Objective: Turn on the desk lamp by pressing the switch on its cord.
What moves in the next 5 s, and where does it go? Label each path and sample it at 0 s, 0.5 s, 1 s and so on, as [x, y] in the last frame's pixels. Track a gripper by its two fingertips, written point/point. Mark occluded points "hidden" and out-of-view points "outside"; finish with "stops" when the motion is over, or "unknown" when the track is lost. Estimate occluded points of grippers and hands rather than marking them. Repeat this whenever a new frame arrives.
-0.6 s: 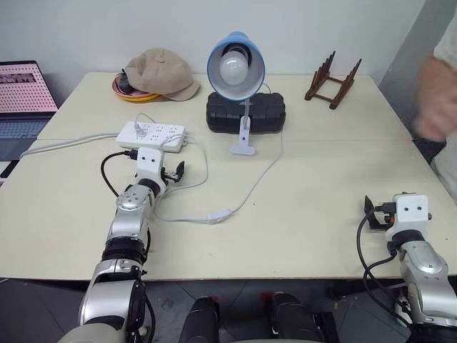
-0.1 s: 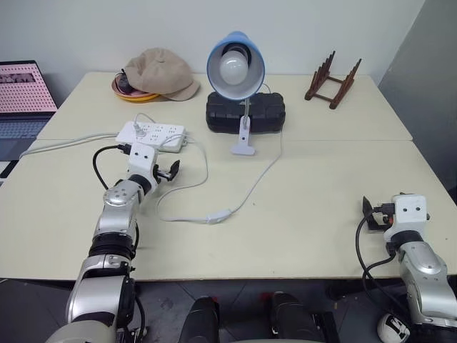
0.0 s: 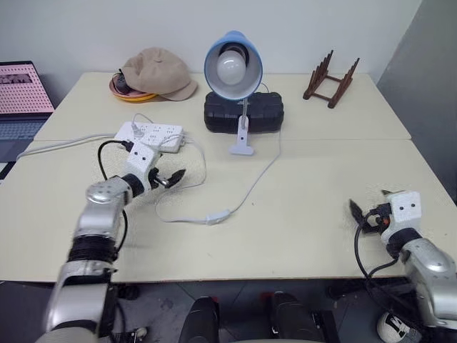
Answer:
white inline cord switch: [219, 216] [219, 216] [219, 216] [242, 199] [264, 182] [272, 181] [274, 182] [276, 180] [276, 189] [271, 194] [259, 188]
left gripper: [186, 169]/[161, 154] [203, 204]/[192, 184] [217, 231]/[217, 208] [240, 210]/[239, 198] [262, 190]/[261, 188] [269, 191]/[267, 189] [271, 193]/[270, 191] [272, 192]/[271, 190] [272, 203]/[270, 200] [267, 206]/[265, 202] [256, 199]/[253, 192]
right gripper: [350, 199]/[381, 190] [313, 230]/[334, 210] [283, 255]/[296, 227] [282, 226]/[290, 211] [281, 197]/[283, 196] [272, 184]/[274, 187] [265, 180]/[268, 185] [266, 182]/[268, 186] [267, 194]/[270, 197] [277, 209]/[284, 204] [298, 222]/[315, 199]

